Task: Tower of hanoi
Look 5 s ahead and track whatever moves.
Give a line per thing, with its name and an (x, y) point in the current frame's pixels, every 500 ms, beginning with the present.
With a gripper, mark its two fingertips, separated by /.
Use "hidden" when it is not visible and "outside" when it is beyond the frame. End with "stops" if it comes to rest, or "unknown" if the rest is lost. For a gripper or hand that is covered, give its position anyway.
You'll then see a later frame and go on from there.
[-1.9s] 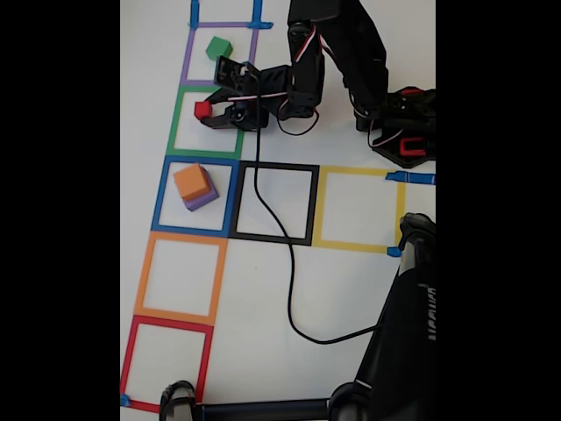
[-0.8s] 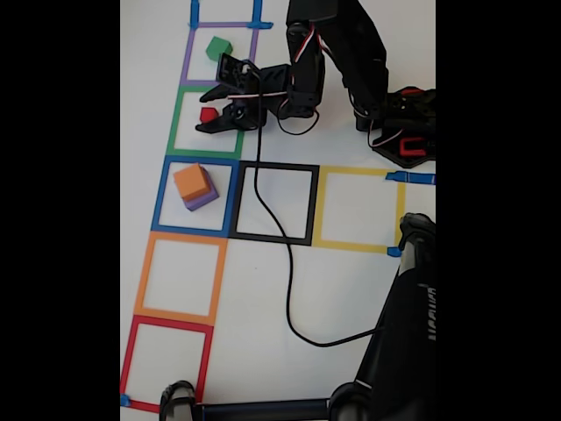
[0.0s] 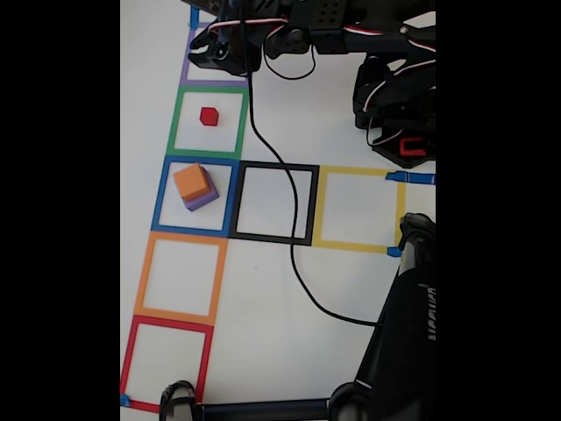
black robot gripper: (190, 57)/(192, 46) (204, 55)/(210, 37) (218, 53)/(229, 28) (228, 52)/(243, 21) (220, 58)/(238, 24) (211, 65)/(232, 26) (211, 69)/(232, 31) (209, 69)/(229, 32) (211, 65)/(228, 34) (215, 60)/(229, 35) (217, 56)/(230, 36)

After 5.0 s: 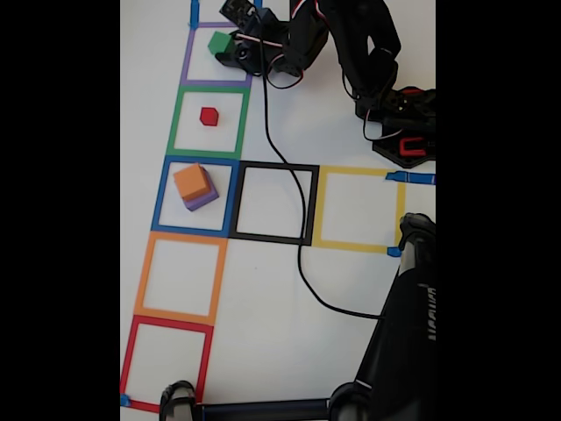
green cube: (221, 45) (217, 43) (213, 40) (206, 65) (198, 107) (189, 150) (180, 166) (182, 170) (185, 173) stops
black robot gripper: (217, 56)/(230, 36) (216, 55)/(226, 34) (215, 55)/(222, 32) (211, 79)/(214, 56) (204, 121)/(203, 97) (197, 163)/(193, 138) (187, 179)/(181, 152) (189, 183)/(185, 156) (191, 185)/(187, 158) (191, 192)/(183, 159) (190, 202)/(177, 160)

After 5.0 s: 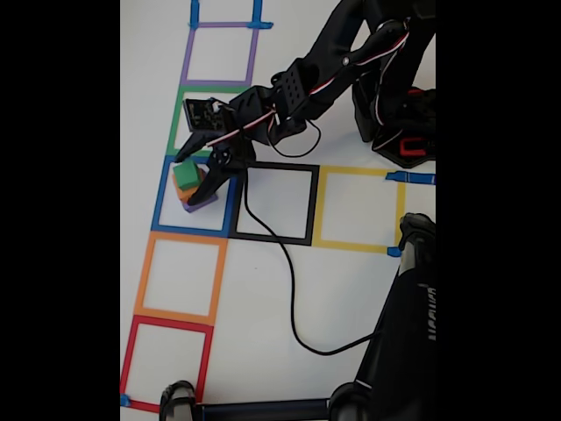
black robot gripper: (190, 203)/(176, 160) (176, 144)/(173, 121) (216, 55)/(215, 39) (231, 51)/(236, 25) (222, 91)/(232, 52) (215, 116)/(223, 73) (209, 127)/(215, 84) (203, 131)/(209, 92) (204, 132)/(208, 100) (207, 125)/(210, 105) (208, 124)/(211, 104)

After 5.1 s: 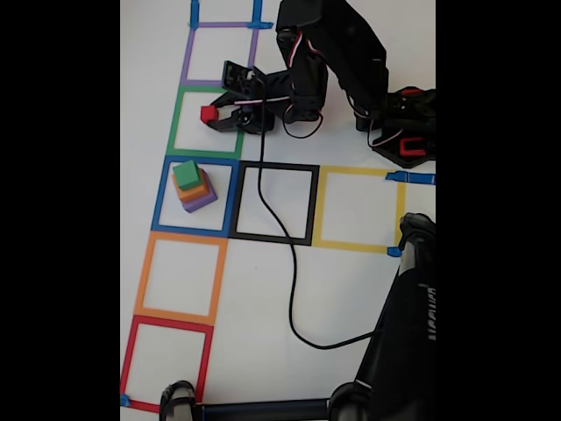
small red cube: (209, 114) (195, 102) (191, 73) (206, 80) (200, 107) (188, 137) (175, 167) (180, 167) (184, 167) stops
black robot gripper: (209, 124)/(211, 104) (195, 112)/(198, 91) (195, 86)/(196, 62) (211, 93)/(209, 67) (205, 119)/(202, 94) (193, 147)/(189, 124) (180, 176)/(175, 154) (184, 176)/(180, 154) (187, 178)/(183, 153) (187, 183)/(180, 152) (174, 178)/(165, 142)

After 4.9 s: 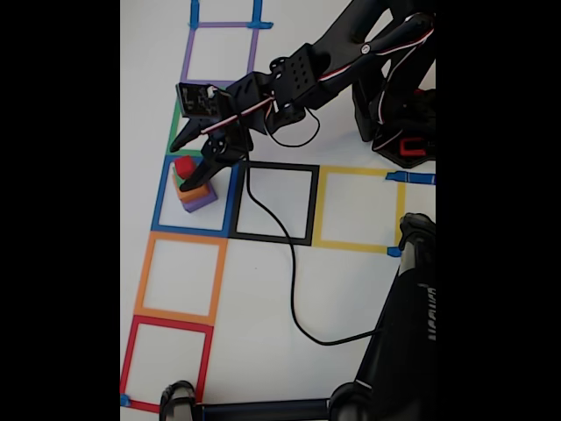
black robot gripper: (182, 188)/(172, 147) (143, 138)/(139, 121) (172, 113)/(169, 96) (201, 88)/(199, 72) (228, 70)/(229, 54) (244, 69)/(250, 56) (249, 82)/(257, 70) (256, 95)/(263, 84) (256, 99)/(263, 89) (256, 95)/(263, 85) (264, 98)/(269, 88)

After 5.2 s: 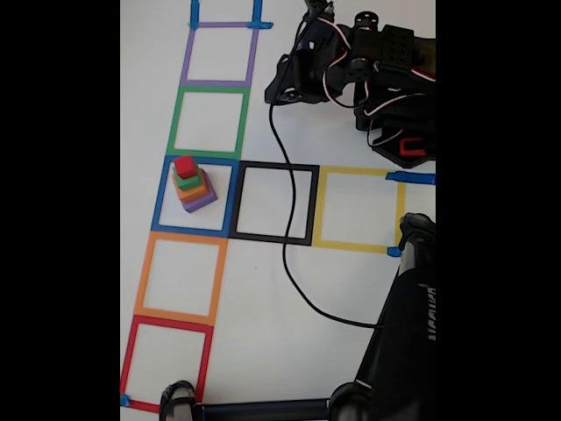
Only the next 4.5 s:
black robot gripper: (267, 100)/(272, 89) (274, 108)/(277, 98) stops

